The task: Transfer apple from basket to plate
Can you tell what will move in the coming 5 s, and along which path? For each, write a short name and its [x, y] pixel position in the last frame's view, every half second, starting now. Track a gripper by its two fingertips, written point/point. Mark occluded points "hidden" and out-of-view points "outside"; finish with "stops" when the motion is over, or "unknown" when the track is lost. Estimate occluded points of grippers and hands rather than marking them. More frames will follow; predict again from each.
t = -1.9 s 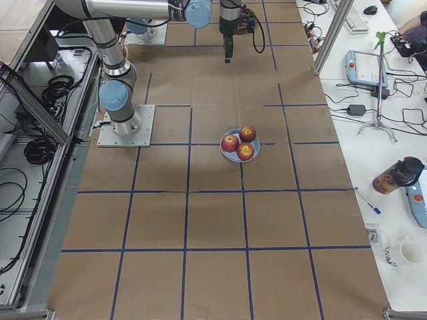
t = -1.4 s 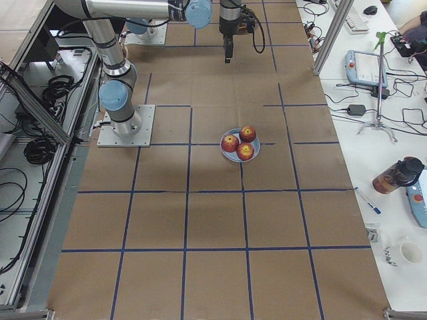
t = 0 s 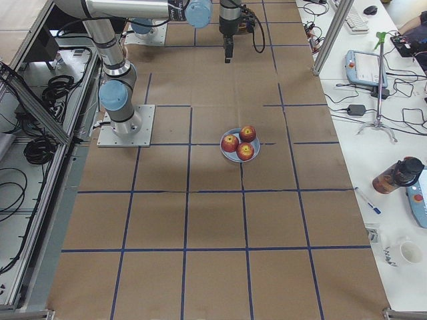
red-yellow apple: hidden hidden hidden hidden hidden hidden [244, 35] [244, 50] [244, 64] [243, 66] [242, 67]
robot's left gripper: outside/[223, 0] outside/[231, 5] [240, 9]/[235, 15] [241, 17]/[236, 23] [239, 22]/[236, 26] [242, 18]/[240, 22] [245, 30]/[244, 34] [245, 53]/[245, 59] [243, 65]/[242, 71] [242, 68]/[241, 73] [243, 64]/[241, 73]

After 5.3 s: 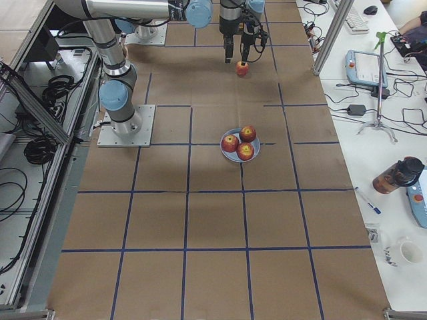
red-yellow apple: [242, 68] [242, 68] [242, 68] [242, 68] [242, 68] [242, 68] [242, 68] [242, 66] [247, 68] [250, 79] [250, 101]
robot's left gripper: [245, 55]/[244, 65] [244, 20]/[242, 29] outside outside stops
robot's right gripper: [226, 50]/[227, 63] [226, 50]/[228, 63] [228, 49]/[229, 62] [236, 43]/[236, 55] [240, 47]/[240, 58] [243, 57]/[242, 68] [242, 65]/[242, 76] [242, 68]/[242, 75] [247, 61]/[247, 67] [250, 78]/[251, 85] [247, 109]/[249, 118]

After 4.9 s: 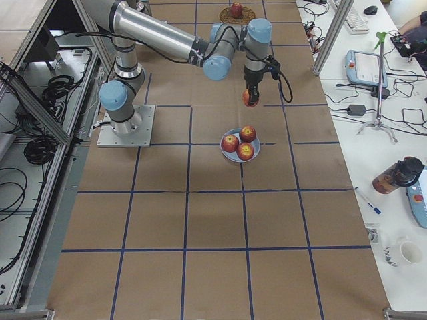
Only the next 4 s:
red-yellow apple: [250, 98] [248, 110] [246, 122] [244, 132] [242, 135] stops
robot's right gripper: [248, 101]/[250, 109] [244, 123]/[246, 132] [243, 130]/[245, 139] [243, 132]/[245, 141] [243, 130]/[247, 144] [249, 115]/[254, 129] [242, 77]/[246, 91] [231, 54]/[234, 67] [231, 52]/[233, 64]

